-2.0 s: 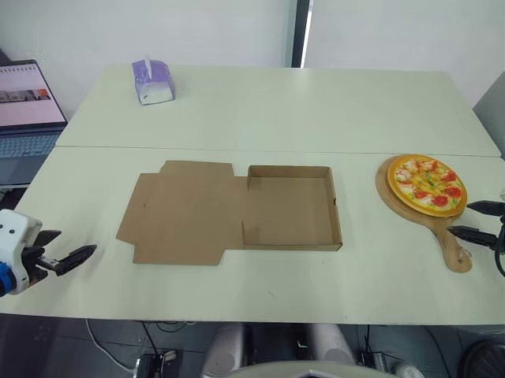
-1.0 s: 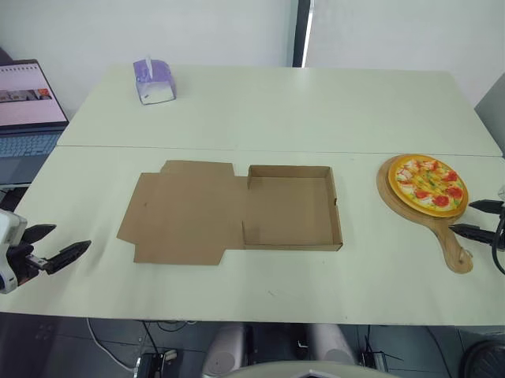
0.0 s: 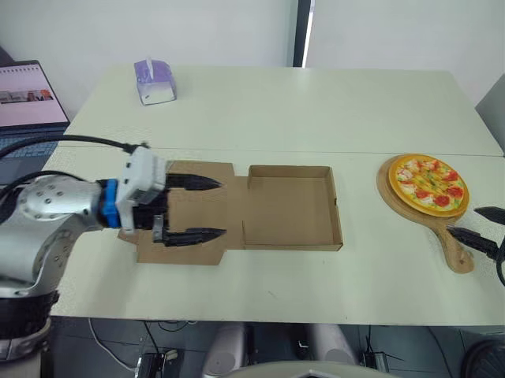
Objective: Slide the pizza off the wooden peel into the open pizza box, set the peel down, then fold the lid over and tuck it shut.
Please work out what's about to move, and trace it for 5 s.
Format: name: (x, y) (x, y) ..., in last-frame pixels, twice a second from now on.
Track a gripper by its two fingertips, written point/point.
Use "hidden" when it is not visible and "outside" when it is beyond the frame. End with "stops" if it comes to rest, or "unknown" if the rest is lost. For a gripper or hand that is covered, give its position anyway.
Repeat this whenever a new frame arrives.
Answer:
toy pizza: (428, 185) (428, 185) (426, 184) (423, 182) (411, 168) (365, 130) (321, 153) (310, 176) (299, 199) (292, 213) (292, 213)
wooden pizza peel: (422, 200) (422, 200) (421, 199) (419, 197) (408, 182) (365, 143) (326, 163) (337, 144) (348, 125) (377, 126) (400, 177)
left gripper: (223, 185)/(226, 231) (264, 192)/(257, 244) (283, 188)/(275, 241) (288, 176)/(284, 227) (264, 157)/(267, 203) (211, 148)/(223, 189) (202, 165)/(214, 207) (205, 167)/(216, 212) (209, 170)/(217, 216) (228, 171)/(235, 220) (275, 171)/(280, 220)
right gripper: (473, 209)/(447, 228) (454, 227)/(440, 232) (444, 232)/(437, 233) (440, 230)/(434, 231) (436, 212)/(428, 216) (413, 166)/(399, 179) (380, 167)/(372, 186) (391, 149)/(383, 168) (402, 132)/(394, 150) (426, 142)/(415, 157) (430, 207)/(422, 214)

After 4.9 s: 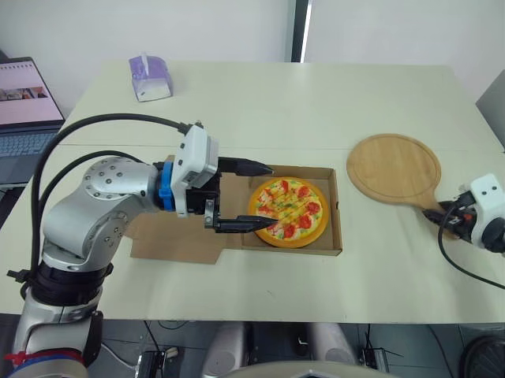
toy pizza: (292, 213) (292, 213) (292, 213) (292, 213) (292, 213) (292, 213) (292, 213) (292, 213) (279, 209) (266, 205) (265, 209)
cardboard pizza box: (233, 209) (233, 209) (233, 209) (233, 209) (233, 209) (233, 209) (232, 208) (229, 206) (224, 185) (219, 164) (249, 158)
left gripper: (274, 171)/(279, 220) (282, 171)/(286, 220) (204, 155)/(230, 184) (136, 223)/(142, 238) (147, 244)/(148, 272) (159, 220)/(166, 254) (159, 232)/(161, 241) (157, 234)/(159, 239) (156, 198)/(156, 202) (155, 163)/(154, 166) (195, 131)/(194, 134)
right gripper: (432, 204)/(422, 212) (424, 220)/(419, 220) (403, 153)/(382, 180) (325, 149)/(322, 192) (299, 159)/(305, 205) (301, 161)/(308, 206) (301, 161)/(307, 207) (302, 156)/(306, 202) (308, 167)/(310, 191) (314, 178)/(313, 180) (316, 206)/(315, 209)

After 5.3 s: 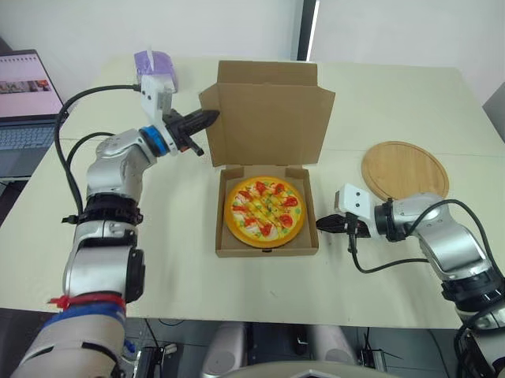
cardboard pizza box: (267, 155) (269, 152) (272, 149) (273, 148) (273, 148) (274, 149) (275, 149) (272, 149) (267, 150) stops
left gripper: (219, 112)/(218, 114) (224, 107)/(222, 108) (229, 102)/(227, 103) (232, 99)/(230, 100) (232, 100)/(230, 101) (232, 102)/(229, 102) (232, 104)/(229, 104) (228, 105)/(225, 105) (221, 106)/(218, 106) stops
right gripper: (316, 223)/(316, 226) (326, 176)/(316, 187) (335, 129)/(316, 147) (341, 106)/(318, 125) (337, 116)/(323, 124) (332, 119)/(329, 121) (333, 119)/(330, 120) (334, 116)/(330, 118) (334, 114)/(331, 114) (331, 107)/(328, 108) (329, 100)/(325, 101)

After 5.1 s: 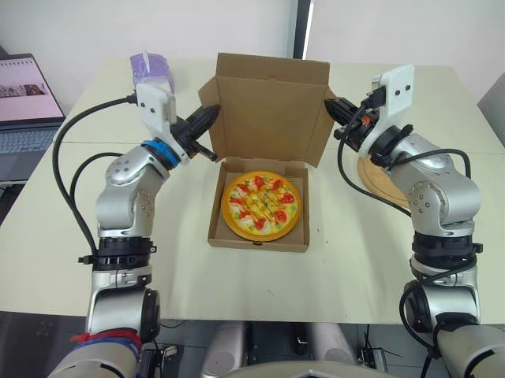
cardboard pizza box: (267, 150) (265, 150) (264, 151) (265, 148) (266, 149) (263, 157) (257, 165) (256, 178) (255, 197) (253, 207) (252, 209)
left gripper: (220, 106)/(217, 106) (217, 99)/(208, 94) (215, 91)/(203, 83) (218, 80)/(212, 76) (219, 80)/(215, 78) (213, 94)/(209, 93) (206, 104)/(202, 104) (207, 124)/(203, 123) (206, 152)/(202, 152) (204, 183)/(199, 180) (210, 186)/(204, 181)
right gripper: (328, 98)/(324, 100) (327, 99)/(323, 101) (325, 99)/(321, 101) (327, 96)/(323, 97) (327, 98)/(323, 99) (322, 108)/(318, 109) (313, 120)/(309, 121) (312, 133)/(308, 134) (309, 151)/(304, 153) (307, 172)/(302, 175) (316, 181)/(308, 190)

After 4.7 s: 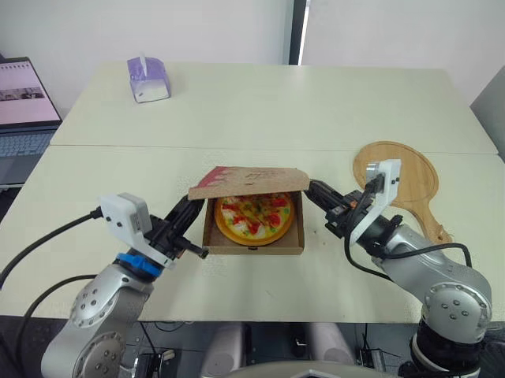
left gripper: (204, 196)/(198, 192) (214, 180)/(209, 173) (224, 163)/(219, 154) (237, 158)/(233, 148) (252, 191)/(251, 188) (253, 197)/(252, 194) (256, 198)/(254, 195) (256, 202)/(255, 199) (253, 214)/(252, 211) (249, 219)/(248, 216) (248, 221)/(247, 218)
right gripper: (307, 180)/(302, 184) (323, 182)/(312, 194) (339, 184)/(322, 203) (350, 180)/(330, 206) (337, 165)/(323, 199) (294, 192)/(287, 235) (293, 198)/(290, 243) (282, 190)/(281, 234) (286, 186)/(282, 229) (287, 191)/(281, 232) (328, 182)/(317, 218)

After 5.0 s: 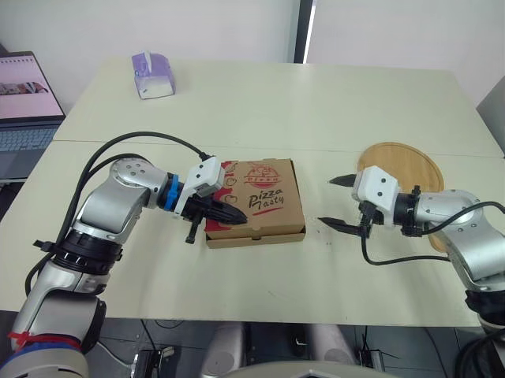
cardboard pizza box: (255, 203) (250, 203) (251, 203) (251, 203) (251, 203) (251, 203) (251, 203) (255, 203) (267, 203) stops
left gripper: (248, 221)/(247, 218) (247, 221)/(246, 218) (240, 222)/(238, 218) (224, 222)/(223, 219) (208, 223)/(207, 220) (205, 218)/(204, 214) (203, 213)/(202, 211) (196, 199)/(194, 196) (223, 209)/(221, 206) (209, 217)/(208, 213) (116, 228)/(114, 225)
right gripper: (328, 182)/(317, 218) (311, 205)/(308, 220) (314, 211)/(314, 213) (301, 213)/(301, 216) (288, 216)/(288, 218) (283, 222)/(283, 224) (293, 209)/(293, 211) (311, 192)/(310, 195) (312, 209)/(312, 213) (320, 208)/(319, 210) (420, 207)/(419, 209)

